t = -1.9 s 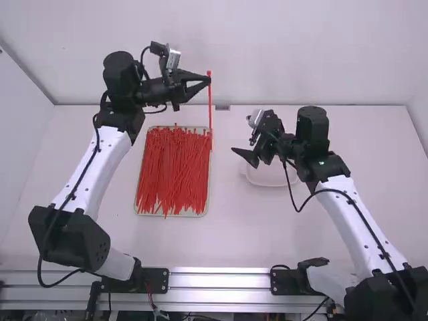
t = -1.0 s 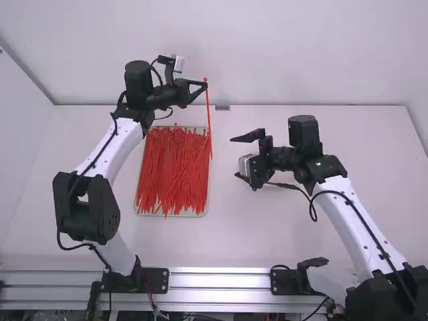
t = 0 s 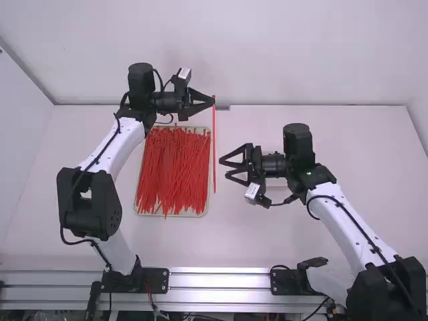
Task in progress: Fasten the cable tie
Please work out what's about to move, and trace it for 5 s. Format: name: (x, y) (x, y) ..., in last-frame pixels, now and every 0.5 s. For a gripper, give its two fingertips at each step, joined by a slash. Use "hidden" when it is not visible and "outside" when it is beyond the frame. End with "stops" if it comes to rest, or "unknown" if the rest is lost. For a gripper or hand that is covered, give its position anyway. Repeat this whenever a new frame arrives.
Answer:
red cable tie: (214, 143) (220, 145) (226, 150) (226, 149) (226, 148) (226, 146) (226, 140) (228, 132) (227, 118) (222, 124) (220, 126)
robot's left gripper: (214, 101)/(214, 101) (218, 102)/(218, 102) (227, 107)/(227, 107) (226, 106)/(226, 106) (226, 106)/(226, 106) (226, 106)/(226, 106) (226, 104)/(226, 104) (226, 104)/(226, 104) (226, 103)/(226, 103) (223, 108)/(223, 108) (220, 106)/(220, 106)
robot's right gripper: (226, 175)/(220, 161) (223, 175)/(220, 169) (224, 174)/(222, 169) (223, 173)/(222, 170) (223, 172)/(223, 172) (223, 172)/(223, 172) (221, 169)/(221, 169) (227, 163)/(227, 163) (224, 135)/(224, 135) (219, 139)/(219, 139) (218, 146)/(218, 146)

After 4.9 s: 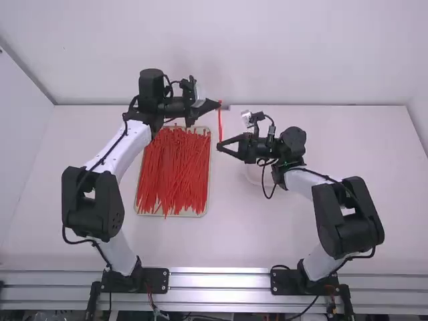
red cable tie: (220, 124) (220, 130) (220, 136) (221, 135) (221, 135) (221, 135) (222, 135) stops
robot's left gripper: (220, 104)/(220, 104) (219, 113)/(219, 113) (219, 122)/(219, 122) (222, 122)/(222, 122) (223, 121)/(223, 121) (223, 122)/(223, 122) (223, 123)/(223, 123) (224, 126)/(224, 126) (225, 127)/(225, 127) (227, 128)/(227, 128) (227, 134)/(227, 134)
robot's right gripper: (218, 146)/(218, 146) (219, 145)/(219, 145) (218, 145)/(218, 145) (218, 145)/(218, 145) (219, 142)/(219, 142) (217, 143)/(217, 143) (217, 143)/(217, 143) (221, 139)/(221, 139) stops

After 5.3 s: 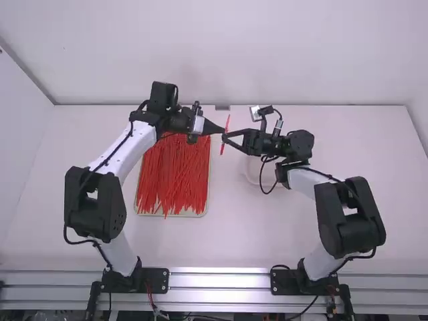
red cable tie: (225, 136) (224, 140) (229, 150) stops
robot's left gripper: (227, 131)/(227, 131) (226, 135)/(226, 135) (231, 142)/(231, 142) (230, 142)/(230, 142) (231, 155)/(231, 155) (226, 154)/(226, 154) (221, 138)/(219, 151) (227, 134)/(225, 145) (235, 140)/(233, 149) (234, 146)/(234, 146) (233, 147)/(233, 147)
robot's right gripper: (224, 137)/(224, 135) (231, 132)/(230, 131) stops

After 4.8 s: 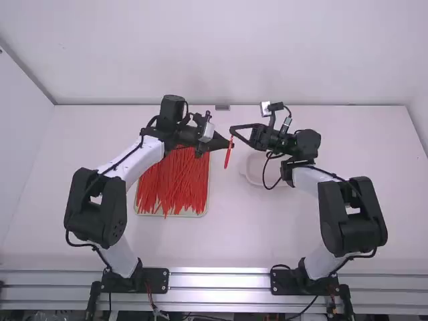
red cable tie: (229, 151) (227, 154) (227, 159) (226, 161) (227, 160) (227, 150) (228, 143) (230, 140) (231, 138) (232, 133) (232, 132)
robot's left gripper: (234, 145)/(234, 145) (233, 148)/(233, 148) (230, 157)/(230, 157) (227, 168)/(227, 168) (224, 178)/(224, 178) (225, 173)/(225, 173) (229, 159)/(229, 159) (233, 157)/(233, 157) (233, 156)/(233, 156) (233, 155)/(233, 155) (233, 152)/(233, 159)
robot's right gripper: (231, 128)/(231, 128) (231, 131)/(231, 131) (230, 133)/(230, 133) (230, 133)/(230, 133) (236, 131)/(236, 131) (244, 130)/(244, 126) (237, 144)/(239, 136) (231, 145)/(232, 140) (231, 142)/(231, 141) stops

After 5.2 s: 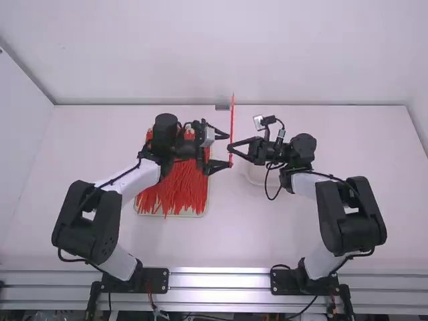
red cable tie: (231, 134) (257, 120) (261, 122) (259, 124) (259, 131) (263, 145) (265, 157) (261, 160) stops
robot's left gripper: (230, 136)/(232, 163) (208, 127)/(215, 143) (207, 133)/(215, 148) (205, 134)/(215, 148) (200, 138)/(212, 151) (197, 138)/(210, 150) (197, 137)/(210, 150) (197, 138)/(210, 151) (192, 138)/(207, 153) (187, 143)/(203, 157) (183, 141)/(200, 153)
robot's right gripper: (230, 146)/(230, 146) (252, 134)/(252, 134) (255, 134)/(255, 134) (257, 126)/(257, 126) (257, 141)/(257, 141) (262, 158)/(262, 158) (262, 167)/(263, 167) (256, 164)/(280, 169) (252, 165)/(278, 167) (251, 172)/(281, 173) (255, 168)/(284, 170)

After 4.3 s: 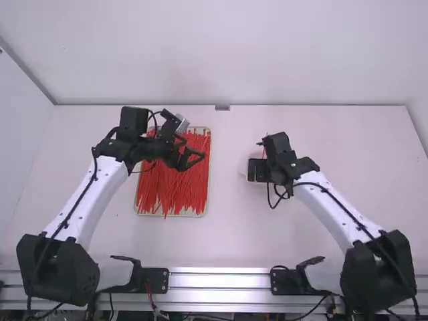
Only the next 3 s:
robot's left gripper: (187, 142)/(204, 156) (186, 143)/(203, 157) (167, 138)/(185, 147) (153, 142)/(168, 147) (139, 166)/(144, 166) (142, 184)/(142, 184) (142, 186)/(142, 186)
robot's right gripper: (251, 169)/(279, 170) (254, 171)/(284, 173) (265, 167)/(290, 169) (295, 167)/(311, 168) (305, 181)/(309, 181) (305, 188)/(305, 188) (309, 184)/(309, 184)

